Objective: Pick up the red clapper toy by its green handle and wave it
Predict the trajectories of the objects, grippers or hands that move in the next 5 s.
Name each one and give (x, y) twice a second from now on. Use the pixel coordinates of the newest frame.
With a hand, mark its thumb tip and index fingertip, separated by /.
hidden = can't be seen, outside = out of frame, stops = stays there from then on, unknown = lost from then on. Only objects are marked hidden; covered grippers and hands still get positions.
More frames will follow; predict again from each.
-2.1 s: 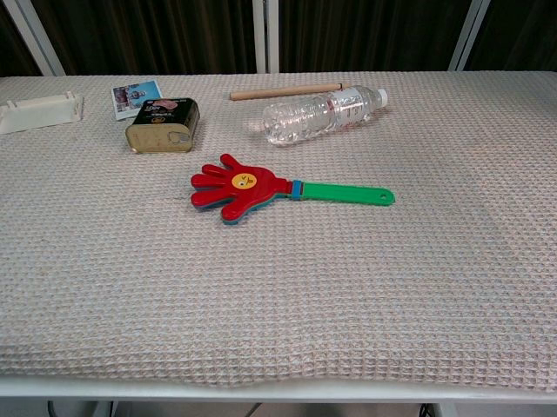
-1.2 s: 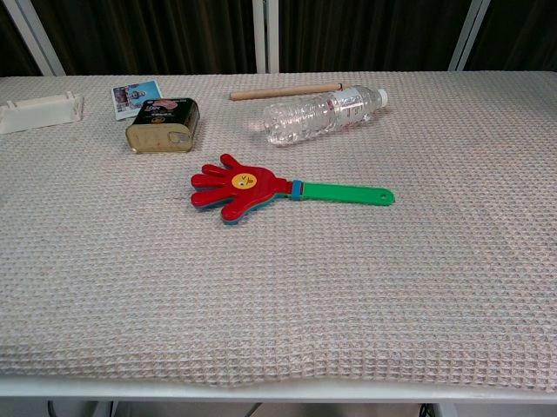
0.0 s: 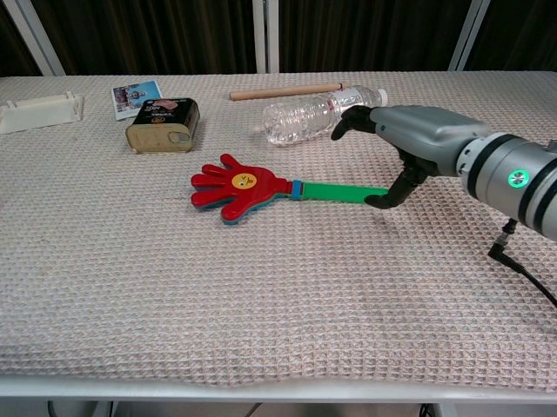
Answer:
red hand-shaped clapper toy with green handle: (280, 189) (280, 189) (280, 189) (279, 186) (277, 182) (275, 181) (271, 176) (270, 152) (281, 95) (298, 31) (306, 32)
five-fingered robot hand: (366, 201)/(333, 138) (315, 205)/(299, 163) (294, 203)/(286, 172) (290, 199)/(284, 172) (286, 192)/(280, 170) (281, 189)/(278, 171) (277, 182)/(274, 164) (274, 159)/(273, 139) (284, 107)/(288, 87) (300, 50)/(310, 33) (309, 47)/(316, 32)

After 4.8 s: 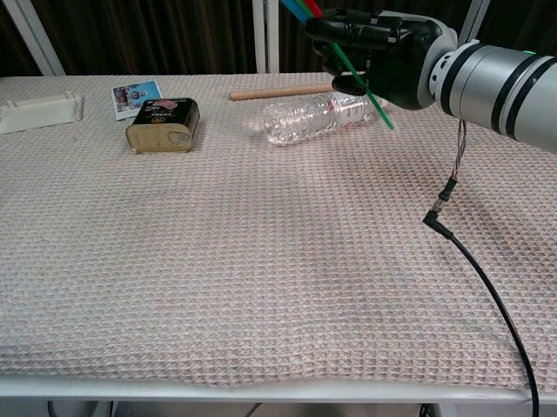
red hand-shaped clapper toy with green handle: (306, 9) (305, 80) (353, 20) (400, 2) (350, 35) (377, 76) (362, 18) (410, 2) (430, 18) (372, 82) (358, 81)
five-fingered robot hand: (306, 27)/(319, 16) (315, 88)/(312, 63) (348, 32)/(350, 15) outside (346, 54)/(341, 24) (387, 81)/(373, 58) (376, 22)/(371, 13) outside (409, 21)/(411, 12) (382, 89)/(374, 59) (366, 87)/(363, 60)

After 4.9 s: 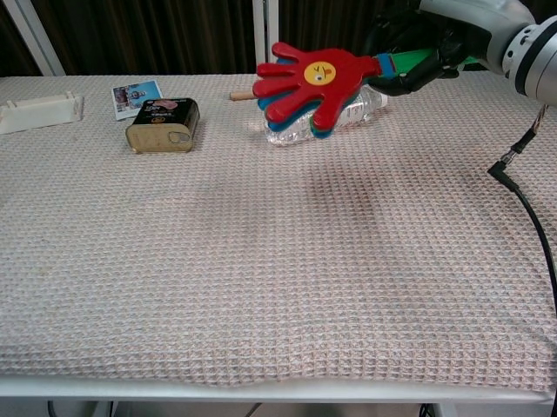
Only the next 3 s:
red hand-shaped clapper toy with green handle: (359, 76) (351, 104) (342, 124) (325, 119) (298, 147) (284, 198) (284, 198)
five-fingered robot hand: (368, 82)/(365, 54) (359, 110)/(355, 85) (349, 131)/(346, 108) (332, 129)/(333, 107) (304, 153)/(307, 118) (318, 175)/(320, 79) (436, 157)/(420, 42)

